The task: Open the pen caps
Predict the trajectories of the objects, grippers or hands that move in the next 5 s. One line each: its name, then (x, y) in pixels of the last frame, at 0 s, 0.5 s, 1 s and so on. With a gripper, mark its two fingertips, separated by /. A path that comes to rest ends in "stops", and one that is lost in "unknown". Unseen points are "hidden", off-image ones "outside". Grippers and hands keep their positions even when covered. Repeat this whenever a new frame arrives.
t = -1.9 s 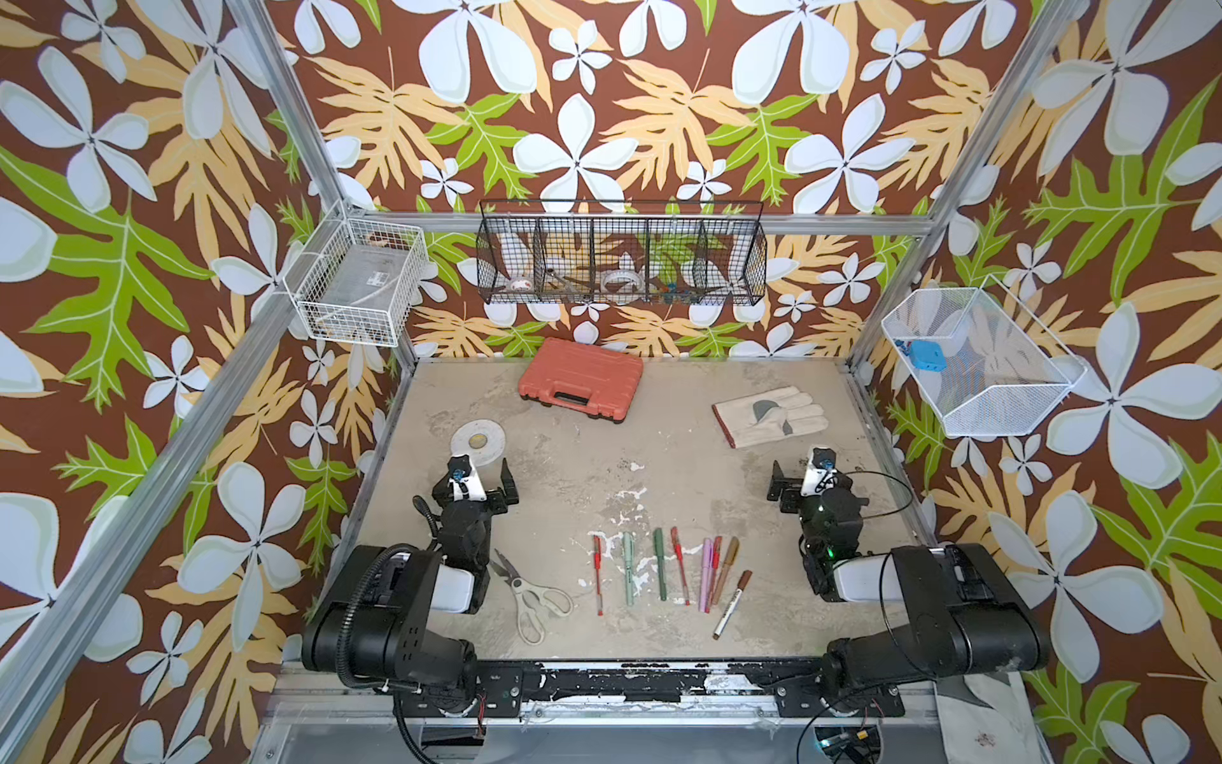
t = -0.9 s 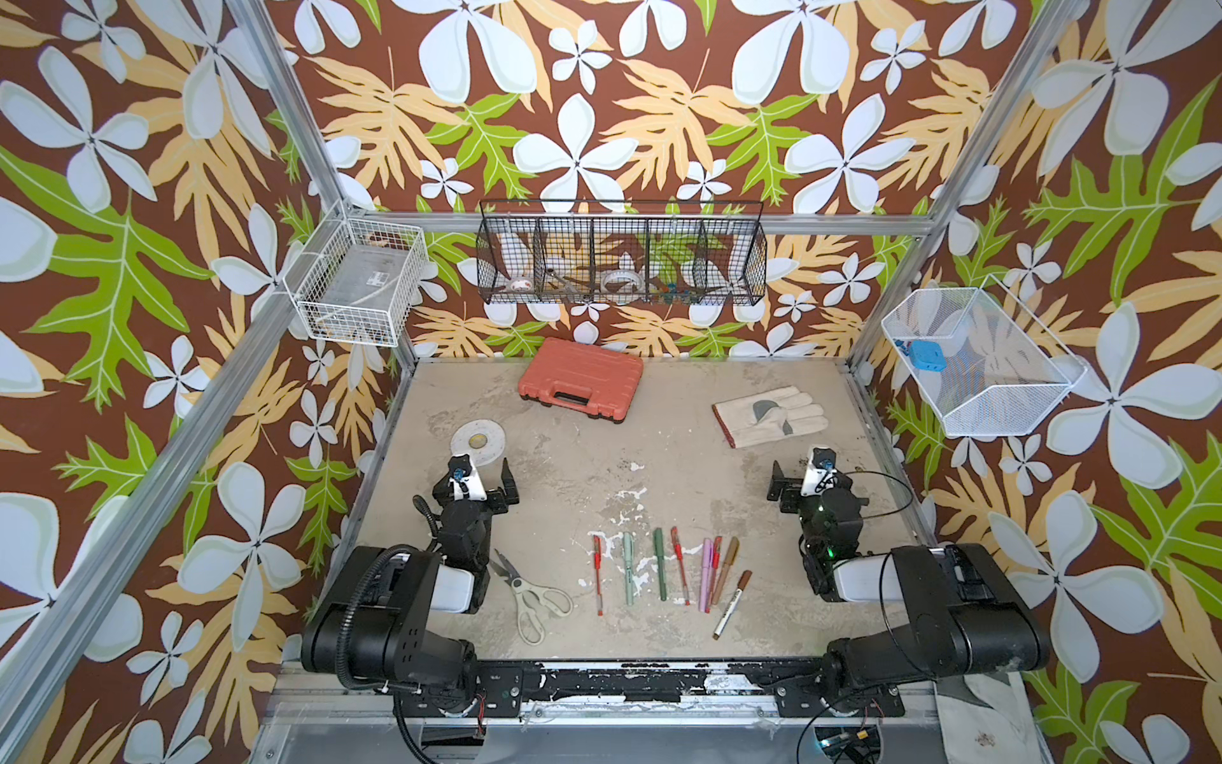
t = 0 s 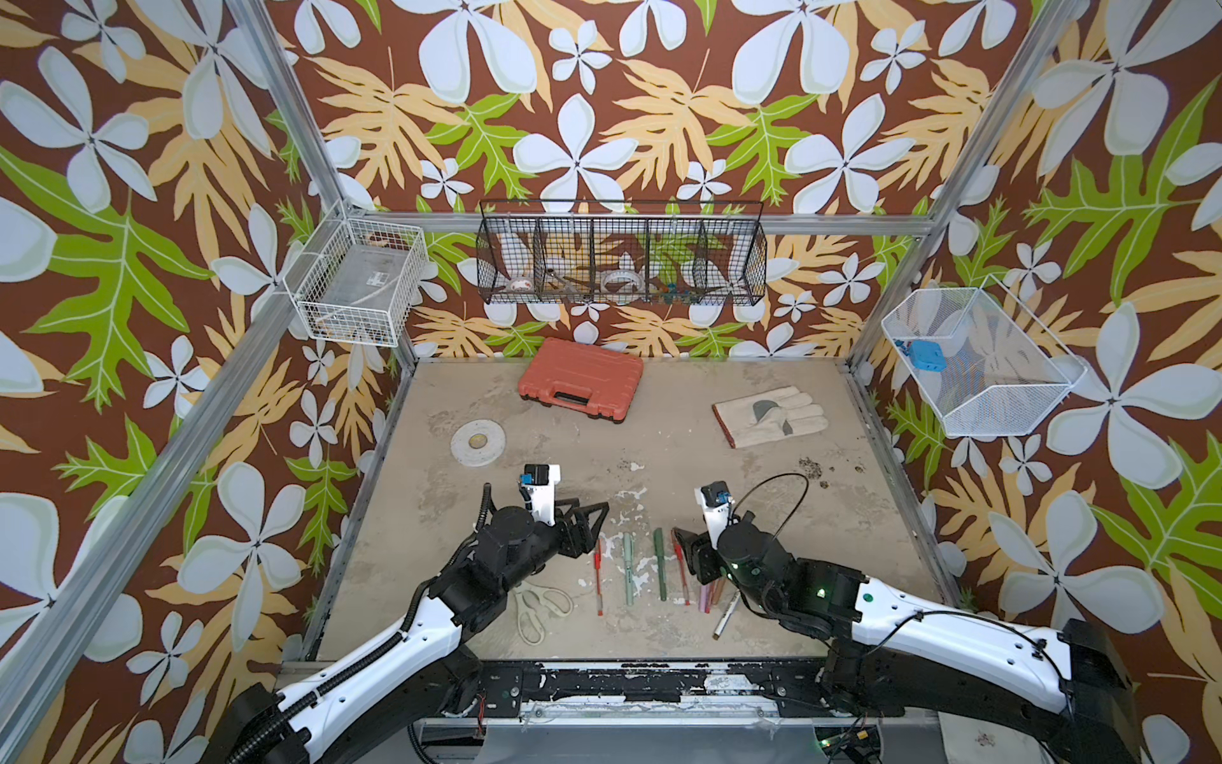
red pen: (680, 567) (680, 567) (680, 567) (680, 567) (680, 567) (676, 553) (670, 530) (664, 507) (658, 509) (654, 515) (653, 518)
red pen cap: (676, 541) (676, 541) hidden hidden hidden hidden hidden (644, 479) (639, 486) stops
robot's left gripper: (580, 503)/(608, 507) (597, 543)/(617, 549) (611, 554)/(628, 559) (610, 553)/(629, 558) (609, 552)/(628, 558) (607, 549)/(627, 555) (605, 457)/(626, 455) (598, 469)/(616, 473) (619, 471)/(627, 476) (629, 473)/(638, 478) (631, 474)/(632, 475)
robot's right gripper: (676, 531)/(702, 519) (687, 566)/(710, 557) (676, 560)/(694, 554) (673, 566)/(684, 562) (678, 566)/(685, 563) (680, 562)/(681, 561) (672, 473)/(673, 473) (658, 494)/(658, 494) (653, 500)/(653, 500) (644, 509)/(644, 508) (640, 514)/(647, 504)

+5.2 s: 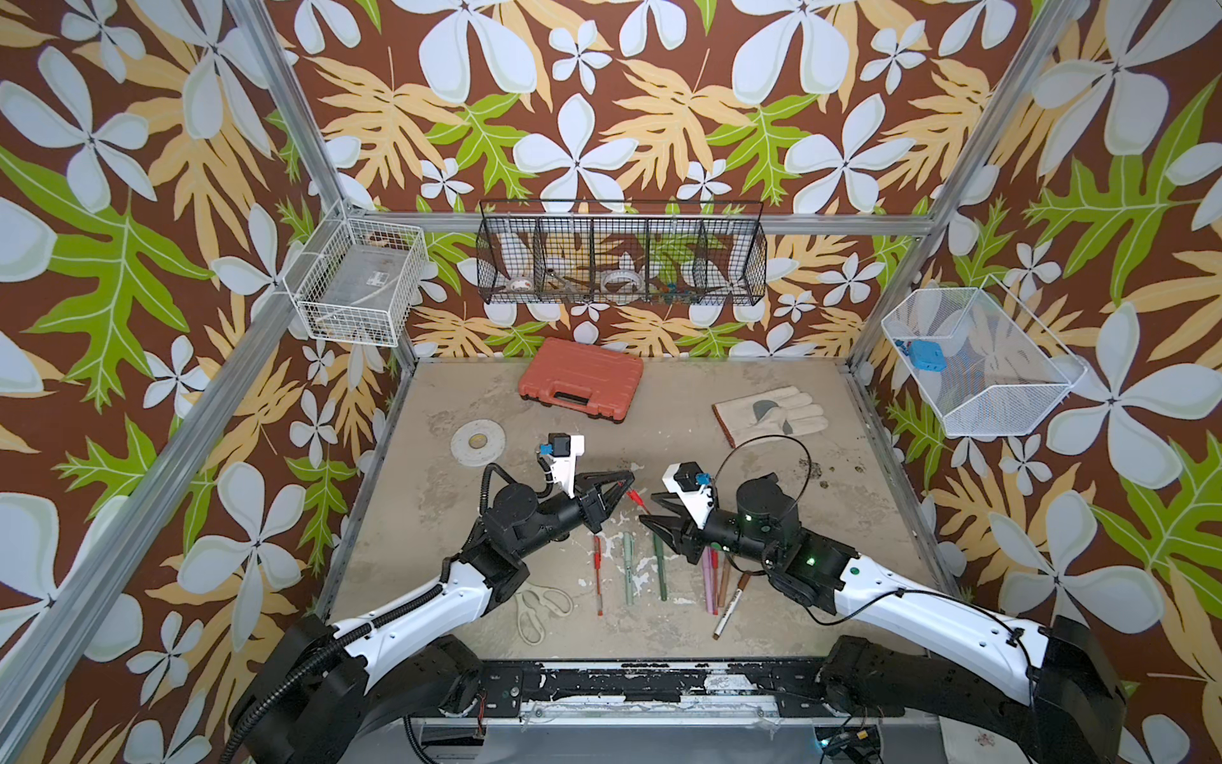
red pen cap: (634, 495) (635, 500) (636, 504) (638, 504) (638, 504) (631, 499) (622, 493) (618, 492) (617, 493) (612, 491) (593, 476)
robot's left gripper: (629, 474)/(632, 476) (635, 483)/(637, 486) (639, 488)/(641, 491) (644, 492)/(646, 496) (643, 492)/(645, 495) (633, 486)/(635, 489) (622, 483)/(625, 485) (617, 482)/(619, 484) (616, 486)/(618, 489) (614, 488)/(616, 490) (591, 470)/(594, 471)
robot's right gripper: (640, 517)/(651, 499) (640, 527)/(647, 510) (638, 530)/(642, 518) (640, 527)/(642, 521) (640, 523)/(641, 522) (634, 520)/(635, 519) (627, 518)/(628, 516) (625, 514)/(626, 513) (627, 519)/(628, 518) stops

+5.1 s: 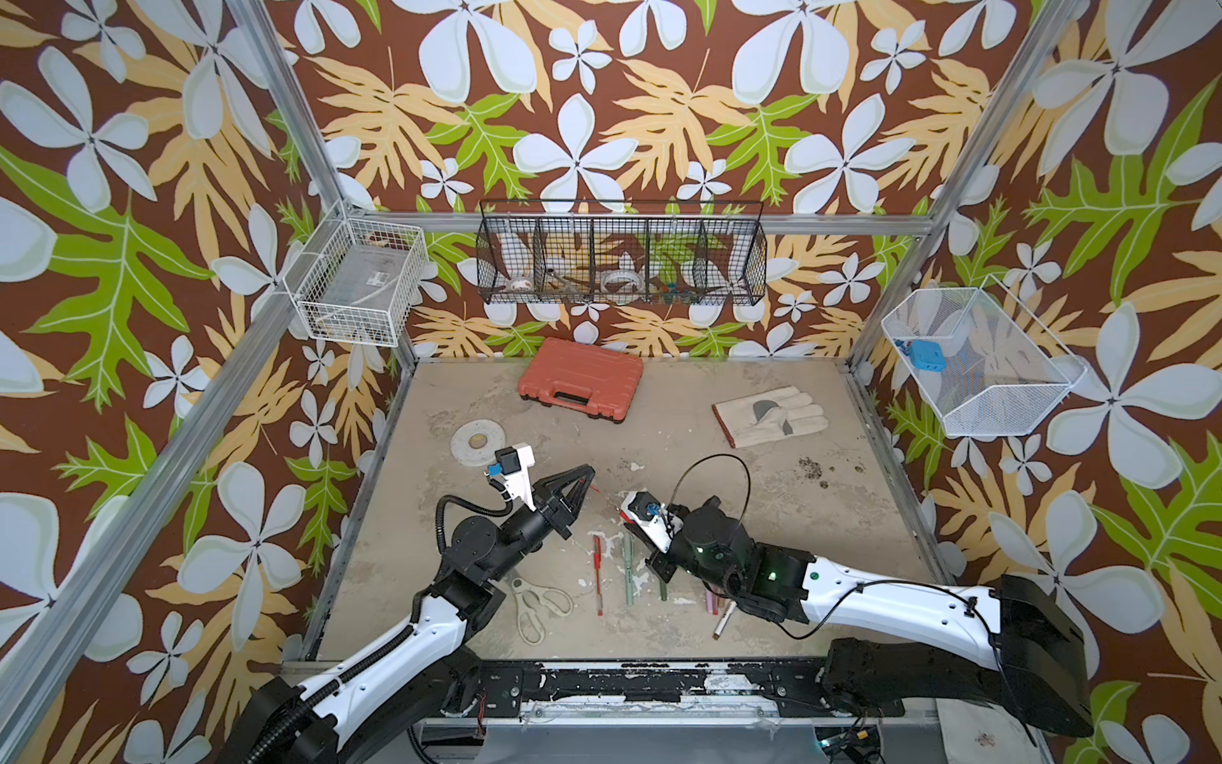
red pen: (636, 529) (654, 514) (676, 494) (677, 461) (666, 436) (668, 437) (669, 447) stops
red pen cap: (588, 472) (577, 465) hidden hidden hidden hidden hidden hidden hidden (563, 483) (563, 483)
robot's left gripper: (590, 468)/(592, 470) (577, 459)/(580, 459) (562, 459)/(566, 458) (548, 469)/(552, 467) (556, 468)/(560, 466) (557, 474)/(561, 473) (556, 475)/(560, 474) (554, 476)/(563, 473) (552, 475)/(572, 470) (612, 480)/(632, 482) (616, 517)/(634, 520)
robot's right gripper: (627, 524)/(628, 522) (641, 507)/(642, 506) (664, 488)/(665, 488) (672, 457)/(673, 457) (658, 431)/(660, 430) (663, 438)/(664, 438) (665, 443)/(668, 442) (661, 443)/(671, 441) (679, 431)/(698, 428) (704, 503)/(723, 498) (702, 559)/(720, 554)

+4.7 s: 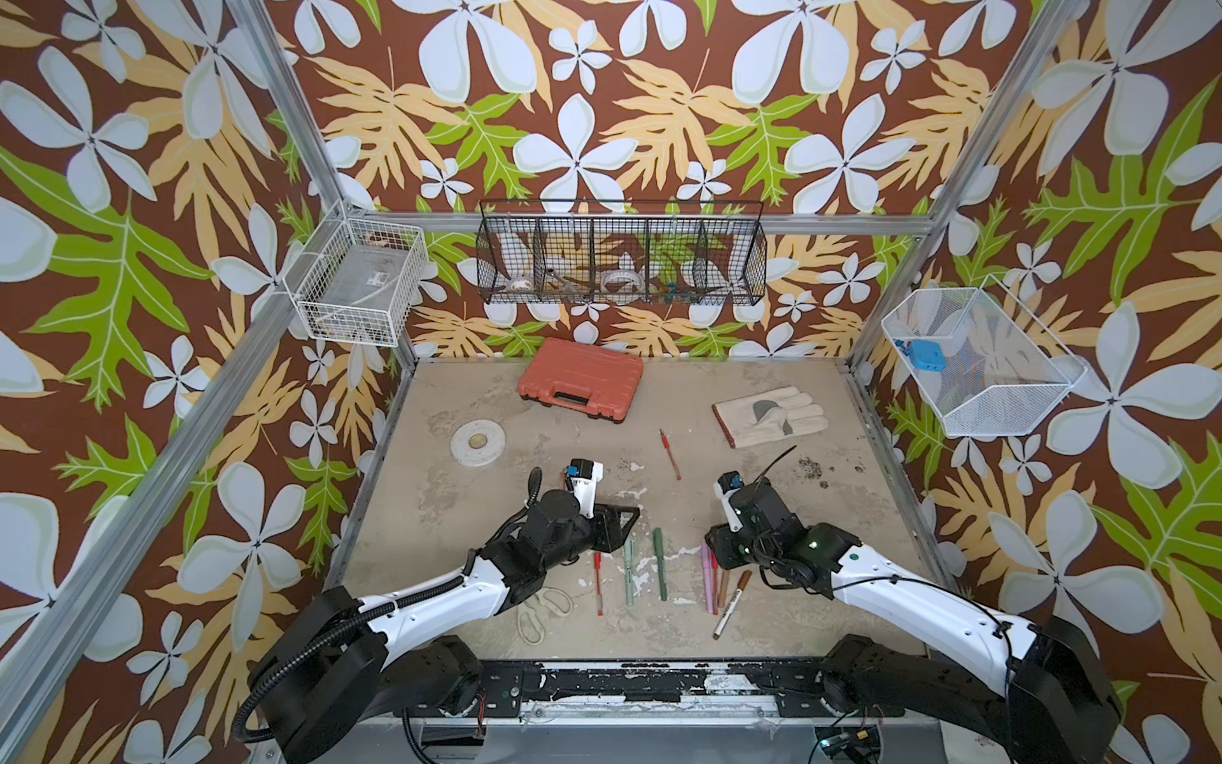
light pink pen: (706, 577) (706, 577) (706, 577) hidden hidden hidden hidden hidden (684, 539) (670, 510) (663, 496)
light pink pen cap: (705, 552) (705, 552) (705, 552) hidden hidden hidden hidden hidden (670, 514) (655, 486) (648, 471)
robot's left gripper: (619, 509)/(638, 512) (620, 518)/(637, 522) (637, 528)/(653, 532) (638, 530)/(654, 534) (637, 529)/(653, 534) (637, 530)/(653, 534) (638, 530)/(653, 535) (635, 530)/(650, 535) (620, 515)/(635, 520) (617, 472)/(631, 479) (622, 462)/(637, 473)
robot's right gripper: (707, 539)/(725, 534) (707, 573)/(722, 569) (705, 584)/(718, 580) (697, 583)/(708, 579) (699, 580)/(711, 575) (698, 581)/(707, 576) (695, 579)/(701, 575) (691, 567)/(694, 566) (680, 542)/(681, 541) (664, 514)/(665, 513) (658, 490)/(659, 489)

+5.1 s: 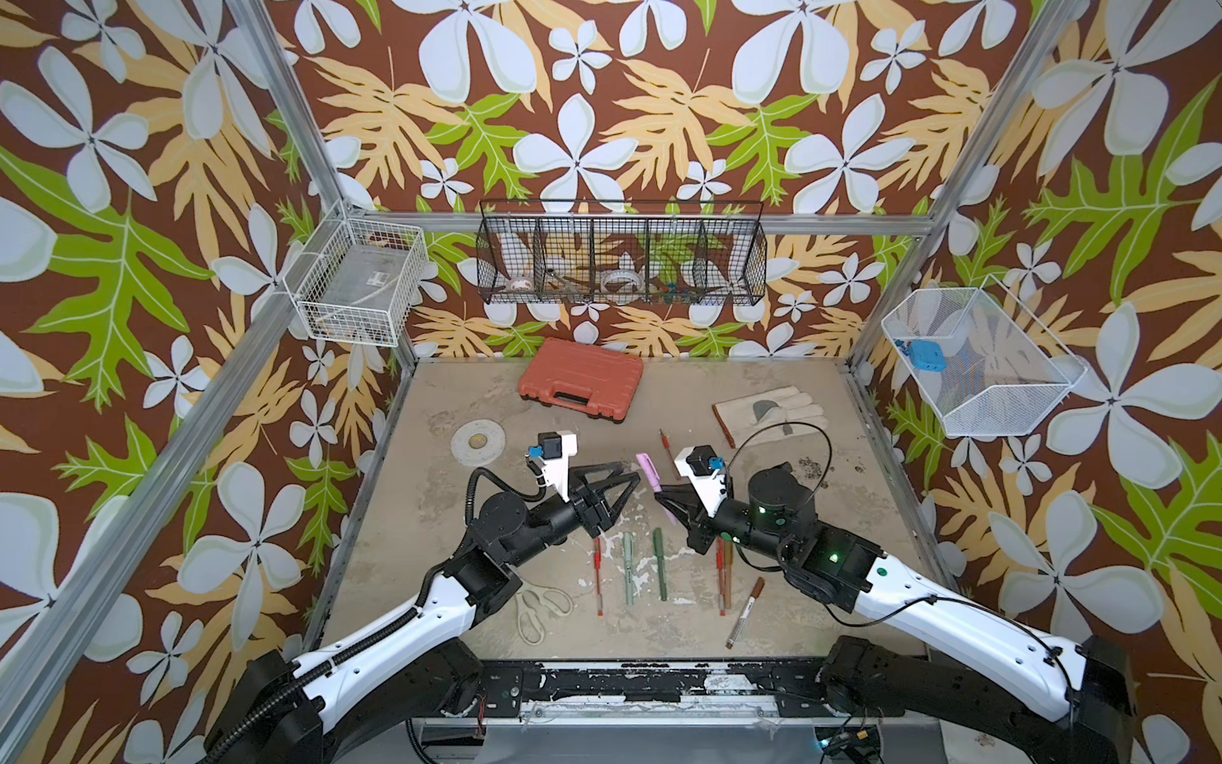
light pink pen: (663, 495) (655, 506) (650, 516) (650, 520) (650, 524) (651, 527) (650, 523) (649, 521) (657, 526) (659, 523) (674, 497)
light pink pen cap: (647, 470) (640, 481) (633, 491) (634, 496) (636, 499) (638, 502) (636, 498) (634, 497) (627, 486) (622, 487) (592, 470)
robot's left gripper: (622, 465)/(638, 476) (628, 474)/(641, 485) (638, 479)/(643, 485) (637, 480)/(640, 484) (648, 494)/(650, 498) (650, 496)/(652, 501) (649, 490)/(651, 494) (640, 483)/(643, 486) (636, 477)/(639, 480) (636, 480)/(639, 484) (593, 458)/(598, 459)
robot's right gripper: (657, 494)/(658, 493) (650, 507)/(650, 505) (642, 516)/(642, 514) (639, 525)/(651, 501) (640, 526)/(645, 514) (636, 530)/(637, 526) (639, 524)/(640, 521) (635, 513)/(638, 510) (646, 523)/(648, 520) (644, 529)/(645, 526) (666, 492)/(668, 490)

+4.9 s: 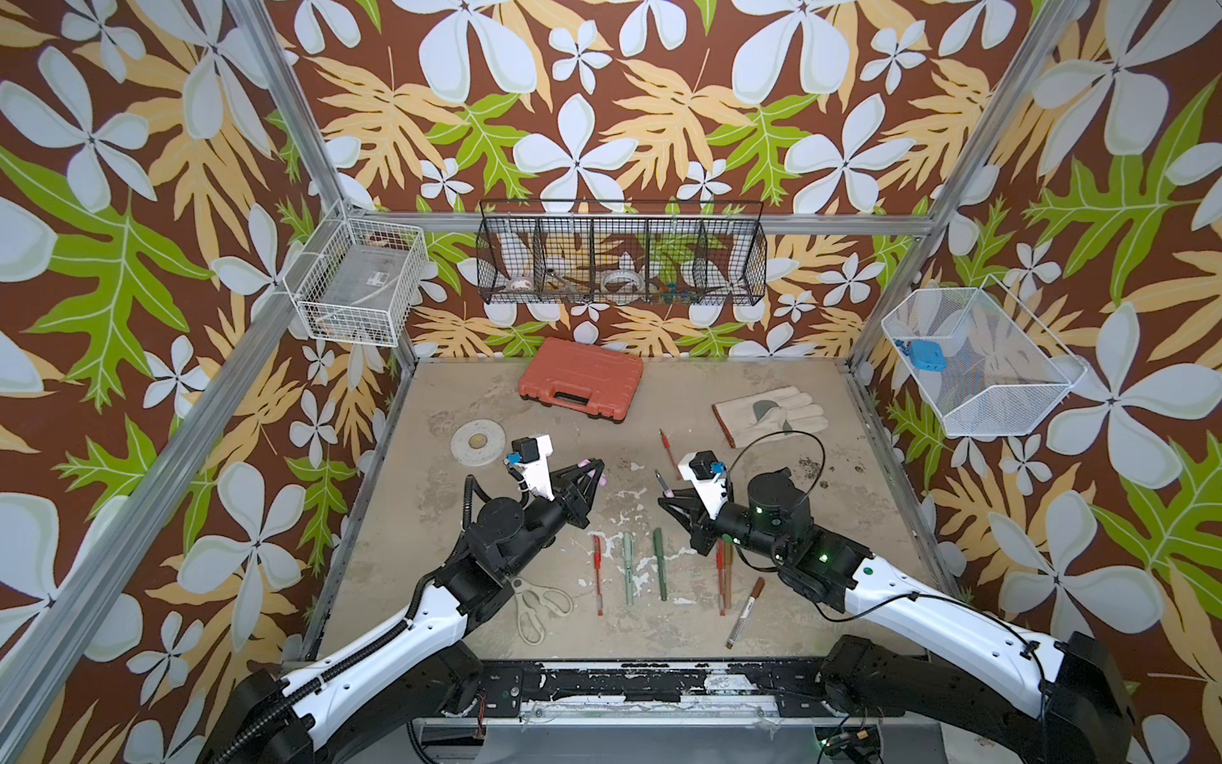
light pink pen: (670, 500) (688, 481) (694, 476) (710, 476) hidden hidden (691, 455) stops
robot's left gripper: (597, 462)/(601, 463) (583, 464)/(589, 463) (583, 479)/(589, 478) (585, 478)/(591, 477) (579, 478)/(587, 477) (569, 482)/(593, 479) (583, 475)/(606, 472) (600, 476)/(620, 479) (617, 493)/(633, 501) (632, 511)/(647, 524) (634, 512)/(649, 525)
robot's right gripper: (660, 500)/(662, 497) (685, 478)/(688, 477) (684, 476)/(687, 475) (702, 474)/(705, 474) (688, 452)/(691, 452) (685, 452)/(692, 451) (688, 442)/(702, 440) (704, 461)/(721, 458) (723, 535)/(739, 532) (741, 587)/(763, 587) (744, 604)/(764, 604)

